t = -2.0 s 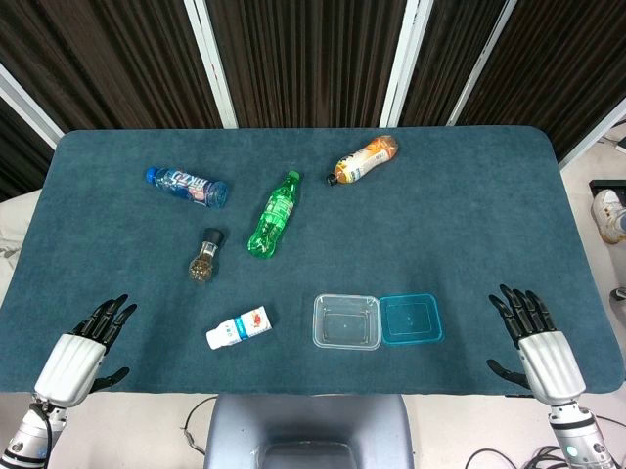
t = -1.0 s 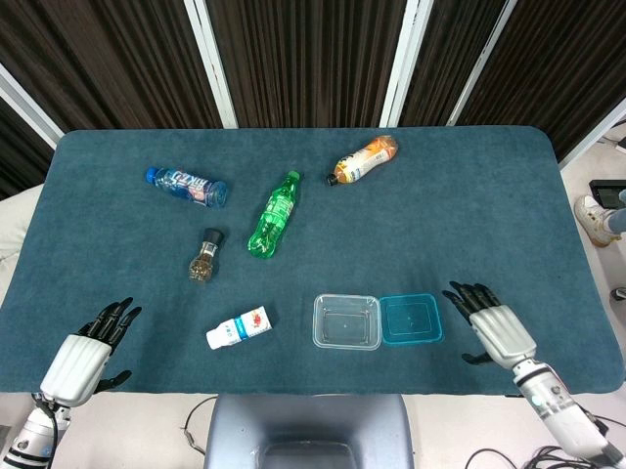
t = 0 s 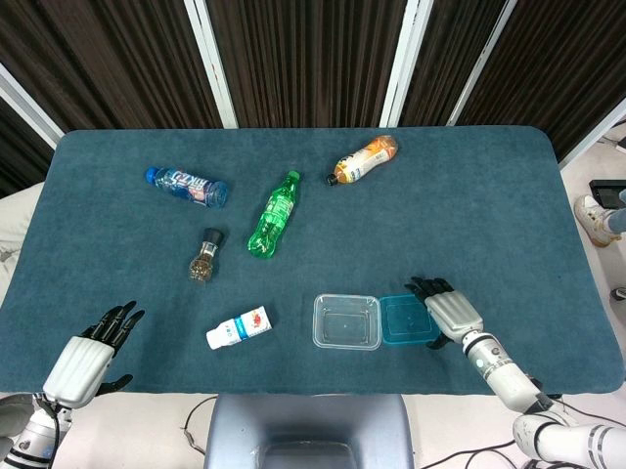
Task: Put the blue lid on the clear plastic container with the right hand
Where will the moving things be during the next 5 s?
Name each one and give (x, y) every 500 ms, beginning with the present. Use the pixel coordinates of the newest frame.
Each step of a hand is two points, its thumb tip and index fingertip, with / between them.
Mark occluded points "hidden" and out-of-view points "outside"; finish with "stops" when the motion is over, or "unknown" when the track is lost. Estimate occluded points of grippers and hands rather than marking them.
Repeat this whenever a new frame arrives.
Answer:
blue plastic lid: (410, 319) (410, 319) (409, 319) (410, 316) (411, 311) (387, 313) (347, 320) (335, 322) stops
right robot hand: (427, 345)/(405, 285) (418, 348)/(398, 289) (413, 348)/(394, 289) (415, 344)/(397, 288) (414, 341)/(400, 283) (390, 344)/(377, 284) (351, 350)/(336, 291) (338, 353)/(324, 295) (339, 352)/(325, 292) (344, 351)/(328, 288) (346, 350)/(329, 292)

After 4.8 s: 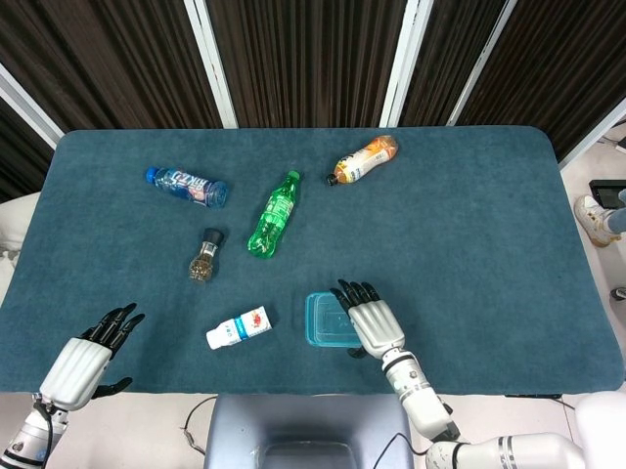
right robot hand: (348, 351)/(331, 289) (344, 348)/(326, 296) (341, 345)/(323, 301) (343, 340)/(327, 301) (346, 332)/(332, 302) (349, 329)/(336, 302) (353, 328)/(339, 304) (351, 337)/(336, 306) (351, 359)/(330, 320) (353, 375)/(327, 338) (349, 375)/(326, 338)

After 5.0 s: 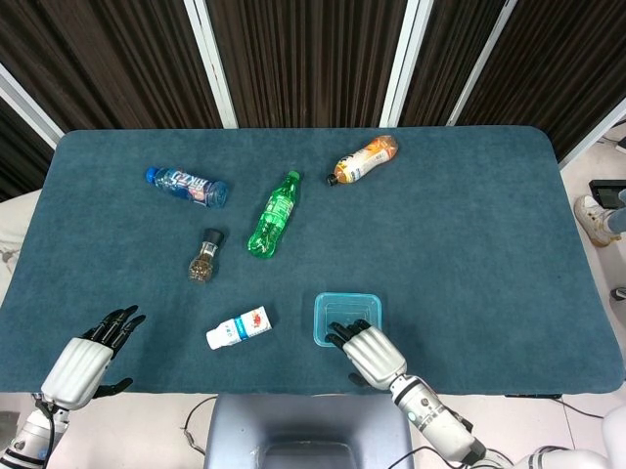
right robot hand: (349, 375)/(326, 338) (349, 374)/(326, 337) (350, 372)/(327, 336) (352, 371)/(329, 333) (356, 369)/(333, 331) (355, 368)/(332, 329) (341, 375)/(316, 337) (335, 378)/(309, 341) (334, 378)/(308, 341) (338, 376)/(312, 339) (346, 369)/(321, 331)

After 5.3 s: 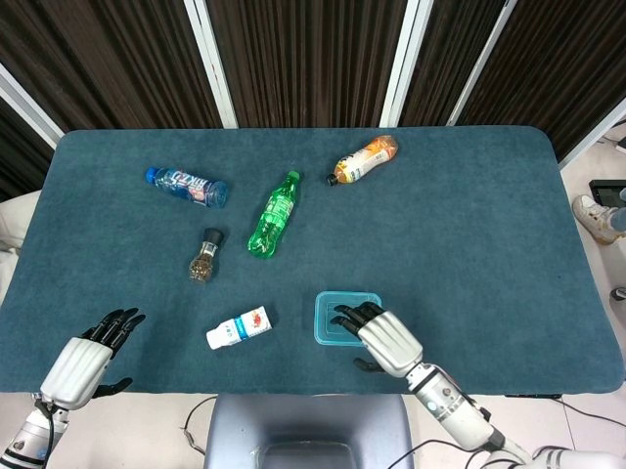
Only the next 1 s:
right robot hand: (355, 361)/(331, 321) (428, 338)/(412, 280) (483, 343)/(477, 282)

